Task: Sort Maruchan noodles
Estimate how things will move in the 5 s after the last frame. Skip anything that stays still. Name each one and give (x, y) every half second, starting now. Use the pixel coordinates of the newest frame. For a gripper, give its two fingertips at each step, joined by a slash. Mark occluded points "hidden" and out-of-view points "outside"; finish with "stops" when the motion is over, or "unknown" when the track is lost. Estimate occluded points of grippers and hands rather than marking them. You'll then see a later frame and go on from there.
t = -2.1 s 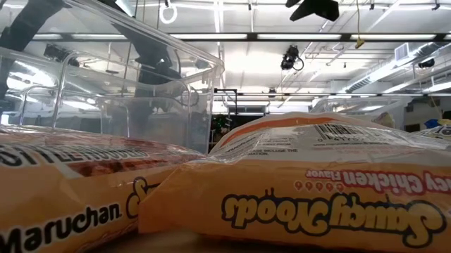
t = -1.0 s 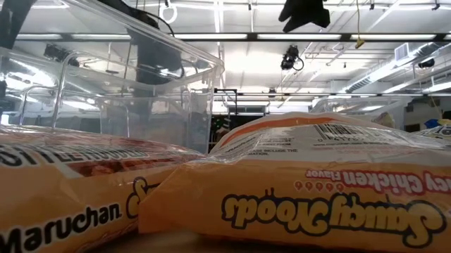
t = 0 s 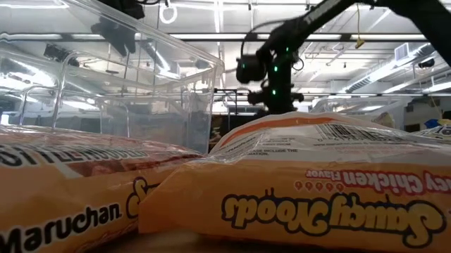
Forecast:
robot's left gripper: (126, 56)/(134, 54) (131, 51)/(139, 48) (133, 50)/(140, 47) (130, 50)/(136, 47) (127, 49)/(131, 46) (129, 47)/(131, 44) (129, 47)/(131, 43) (129, 47)/(131, 43) (156, 20)/(156, 11) (177, 3)/outside (225, 31)/(229, 11)
robot's right gripper: (277, 136)/(283, 131) (277, 155)/(281, 151) (290, 120)/(282, 124) (312, 155)/(302, 152) (267, 161)/(263, 156) (254, 145)/(252, 143) (234, 151)/(226, 143) (237, 164)/(232, 155) (234, 149)/(234, 149) (240, 51)/(240, 51) (245, 43)/(245, 43)

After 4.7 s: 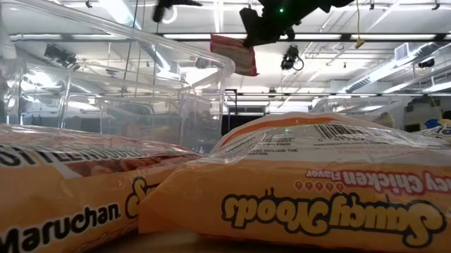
red ramen packet: (233, 55) (232, 55) (230, 53) (237, 50) (240, 50) (240, 50) (210, 57) (157, 67) (137, 90) (139, 116) (141, 128)
robot's left gripper: (202, 6)/outside (228, 41)/(232, 23) (232, 47)/(236, 29) (230, 48)/(234, 30) (233, 51)/(239, 23) (230, 58)/(238, 37) (230, 45)/(233, 35) (163, 52)/(167, 49) (142, 87)/(140, 87) (138, 124)/(133, 124) (145, 121)/(141, 124)
robot's right gripper: (245, 44)/(245, 44) (244, 41)/(244, 41) (244, 44)/(244, 44) (237, 34)/(237, 34) (236, 33)/(236, 33) (235, 34)/(235, 35) (237, 27)/(239, 29) (270, 9)/(275, 18) outside/(277, 7) outside/(278, 6) outside/(278, 5)

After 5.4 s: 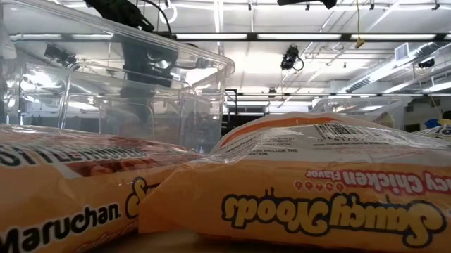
large clear plastic bin: (113, 94) (113, 94) (113, 94) (109, 94) (100, 94) (92, 96) (92, 96) (62, 93) (58, 95) stops
orange Saucy Noods packet: (309, 184) (309, 184) (309, 184) (309, 184) (311, 184) (319, 185) stops
robot's left gripper: (147, 119)/(144, 122) (150, 81)/(151, 83) (129, 45)/(123, 32) (77, 94)/(69, 85) (47, 82)/(34, 64) (28, 51)/(13, 30) outside outside outside outside (165, 6)/outside
robot's right gripper: outside/(279, 3) (294, 21)/(295, 32) (274, 73)/(272, 84) (232, 71)/(234, 86) (209, 72)/(215, 80) (224, 62)/(228, 70) (209, 85)/(213, 92) (125, 88)/(134, 96) (167, 103)/(167, 106) (309, 58)/(295, 64) outside

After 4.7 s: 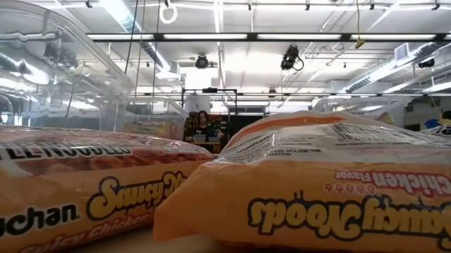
large clear plastic bin: (58, 95) (58, 95) (50, 101) (49, 105) stops
orange Saucy Noods packet: (92, 183) (92, 183) (92, 183) (92, 183) (94, 184) (97, 187) (100, 122) (103, 57) (109, 10) (123, 30) (138, 50)
orange Saucy Noods packet: (319, 185) (319, 185) (319, 185) (319, 185) (319, 185) (322, 184) (339, 182) (356, 179) (370, 177) stops
robot's left gripper: outside (177, 71)/(188, 33) (74, 118)/(67, 109) (89, 110)/(100, 78) (35, 146)/(67, 113) (26, 184)/(62, 146) (154, 147)/(158, 139) (169, 21)/(169, 21) outside (56, 4)/(55, 4) (122, 26)/(122, 26)
robot's right gripper: outside/(332, 4) outside outside outside outside outside/(396, 5) outside/(391, 5) outside/(364, 14) (292, 10)/(295, 24) (263, 17)/(271, 30) (256, 17)/(265, 30)

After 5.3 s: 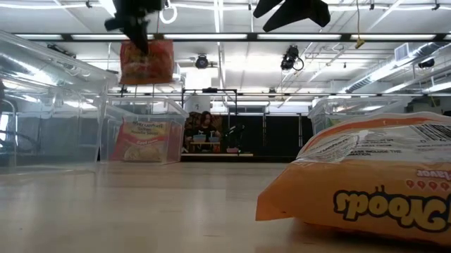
red ramen packet: (143, 139) (143, 139) (142, 139) (137, 139) (135, 139) (133, 139) (126, 139) (115, 139) stops
orange Saucy Noods packet: (147, 63) (140, 93) (135, 121) (132, 137) (131, 139) (130, 139) (121, 140) (108, 140) stops
clear plastic bin: (144, 131) (144, 131) (142, 131) (136, 131) (133, 131) (131, 131) (124, 131) (111, 131) stops
robot's left gripper: (148, 51)/(148, 51) (141, 79)/(141, 79) (138, 108)/(138, 108) (133, 121)/(132, 122) (148, 101)/(146, 101) (157, 84)/(156, 75) (139, 105)/(141, 101) (129, 72)/(130, 66) (138, 60)/(138, 52) (145, 54)/(144, 45) (177, 53)/(172, 45)
robot's right gripper: (256, 17)/(265, 31) (257, 18)/(265, 31) (262, 14)/(269, 28) (257, 21)/(266, 34) (247, 6)/(253, 17) (252, 19)/(257, 28) (264, 28)/(268, 36) (299, 58)/(304, 63) (365, 139)/(379, 136) (332, 151)/(343, 155) (349, 137)/(350, 137)

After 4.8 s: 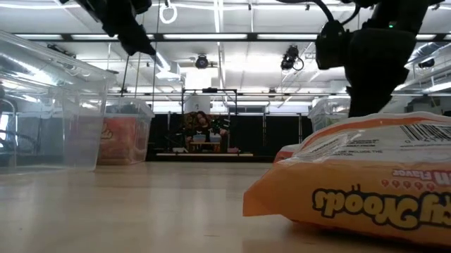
red-orange Saucy Noods packet: (314, 158) (287, 158) (259, 159) (248, 159) (250, 158) (234, 135) (205, 97) (162, 90) (118, 83) (97, 101) (93, 114)
robot's left gripper: (154, 53)/(150, 45) (199, 62)/(192, 52) (212, 93)/(203, 89) (235, 134)/(226, 145) (249, 164)/(241, 175) (236, 161)/(235, 162) (210, 80)/(210, 79) (160, 61)/(161, 60) (127, 70)/(128, 68) (109, 86)/(110, 84) (99, 107)/(99, 106)
robot's right gripper: (349, 133)/(350, 137) (317, 149)/(320, 150) (247, 131)/(253, 134) (276, 12)/(282, 21) outside outside outside/(290, 1) (278, 2)/(284, 11) (272, 12)/(277, 21) (277, 19)/(280, 27) (282, 29)/(284, 37)

